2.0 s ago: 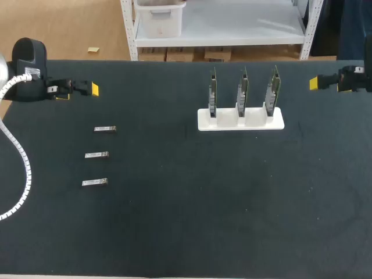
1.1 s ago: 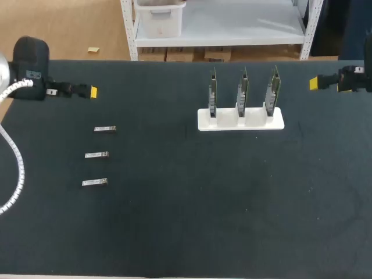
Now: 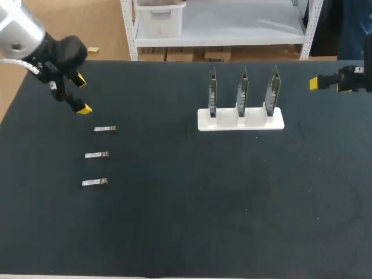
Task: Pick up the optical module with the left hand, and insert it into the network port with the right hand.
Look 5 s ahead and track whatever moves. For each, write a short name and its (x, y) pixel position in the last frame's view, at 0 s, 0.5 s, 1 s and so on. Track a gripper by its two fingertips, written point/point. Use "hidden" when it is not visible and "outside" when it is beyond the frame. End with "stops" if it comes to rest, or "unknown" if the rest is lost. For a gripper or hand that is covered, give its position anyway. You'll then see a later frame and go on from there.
silver optical module: (105, 129) (105, 129) (105, 129) (105, 129) (105, 129) (105, 129) (106, 127) (105, 107) (96, 58) (118, 33) (146, 25)
robot's left gripper: (82, 86)/(87, 111) (90, 103)/(90, 127) (95, 112)/(93, 136) (97, 118)/(94, 141) (97, 119)/(96, 142) (98, 123)/(98, 143) (98, 131)/(98, 135) (99, 113)/(100, 115) (88, 60)/(90, 62) (113, 41)/(115, 43) (146, 32)/(147, 35)

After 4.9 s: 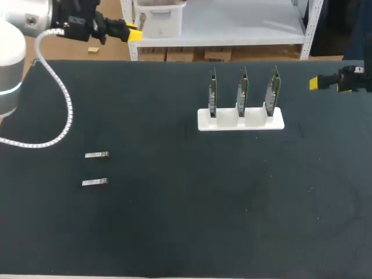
silver optical module: (141, 25) (169, 26) (195, 31) (209, 34) (213, 41) (215, 47) (214, 52) (215, 56) (217, 57) (215, 59) (215, 60)
robot's left gripper: (139, 33)/(140, 36) (168, 34)/(169, 37) (196, 41)/(196, 43) (210, 42)/(210, 44) (215, 49)/(215, 51) (215, 55)/(215, 57) (215, 61)/(215, 64) (216, 63)/(216, 66) (217, 64)/(217, 66) (215, 66)/(216, 69) (215, 67)/(216, 70)

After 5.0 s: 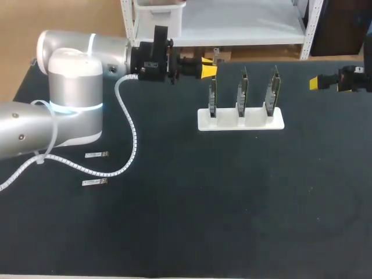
robot's right gripper: (313, 87)/(338, 89) (313, 87)/(338, 89) (308, 66)/(333, 59) (272, 59)/(289, 41) (246, 67)/(251, 44) (235, 67)/(231, 49) (232, 66)/(225, 50) (225, 69)/(221, 52) (221, 66)/(217, 48) (217, 67)/(213, 49) (215, 68)/(213, 49)

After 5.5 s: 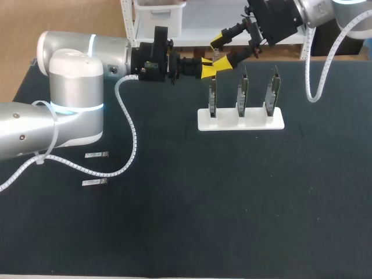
robot's left gripper: (215, 67)/(215, 70) (215, 67)/(215, 70) (215, 68)/(215, 71) (214, 63)/(216, 75) (213, 59)/(215, 79) (210, 59)/(213, 81) (203, 65)/(206, 87) (203, 71)/(206, 93) (203, 75)/(204, 96) (204, 79)/(205, 99) (205, 80)/(206, 100)
robot's right gripper: (215, 67)/(212, 48) (214, 61)/(212, 51) (212, 57)/(211, 54) (212, 57)/(212, 54) (213, 56)/(213, 53) (213, 58)/(213, 55) (215, 59)/(214, 56) stops

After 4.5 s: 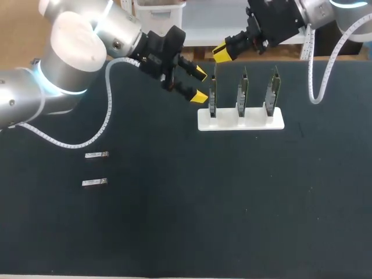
silver optical module: (216, 63) (216, 63) (216, 63) (216, 63) (216, 63) (214, 65) (214, 66) (214, 67) (214, 69) (214, 71) (213, 75)
robot's right gripper: (216, 59)/(215, 56) (216, 59)/(216, 56) (216, 58)/(216, 55) (216, 59)/(216, 55) (215, 58)/(215, 55) (214, 60)/(214, 57) (212, 61)/(212, 58) (213, 64)/(212, 60) (213, 65)/(213, 62) (212, 66)/(212, 63) (212, 69)/(212, 61)

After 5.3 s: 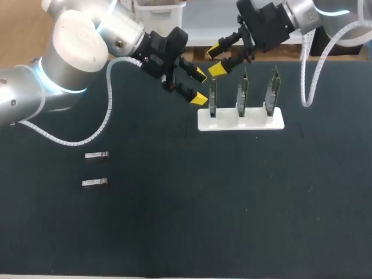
robot's right gripper: (211, 72)/(210, 57) (214, 68)/(213, 58) (210, 67)/(210, 67) (211, 69)/(211, 69) (209, 71)/(209, 71) (210, 72)/(210, 71) (210, 62)/(210, 62) (240, 55)/(240, 55) (257, 62)/(257, 62) (261, 70)/(261, 69) (259, 69)/(259, 69)

